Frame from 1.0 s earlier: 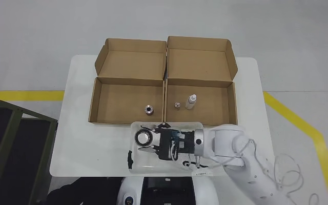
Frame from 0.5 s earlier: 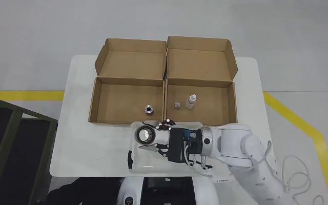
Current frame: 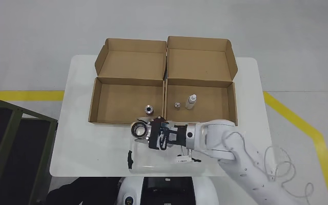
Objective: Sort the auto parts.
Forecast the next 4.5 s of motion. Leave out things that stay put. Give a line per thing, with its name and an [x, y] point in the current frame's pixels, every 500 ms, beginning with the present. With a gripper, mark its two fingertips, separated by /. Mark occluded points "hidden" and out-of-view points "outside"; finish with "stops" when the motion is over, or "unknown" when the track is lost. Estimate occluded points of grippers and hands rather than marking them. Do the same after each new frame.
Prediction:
black cylindrical metal part: [140, 130] [131, 120] hidden hidden hidden hidden hidden [133, 109] stops
robot's right gripper: [136, 140]/[139, 120] [129, 130]/[132, 113] [121, 119]/[125, 103] [124, 112]/[129, 99] [127, 113]/[131, 101] [128, 116]/[133, 101] [121, 128]/[131, 93] [144, 133]/[157, 95] [182, 126]/[201, 92] [214, 123]/[242, 97]

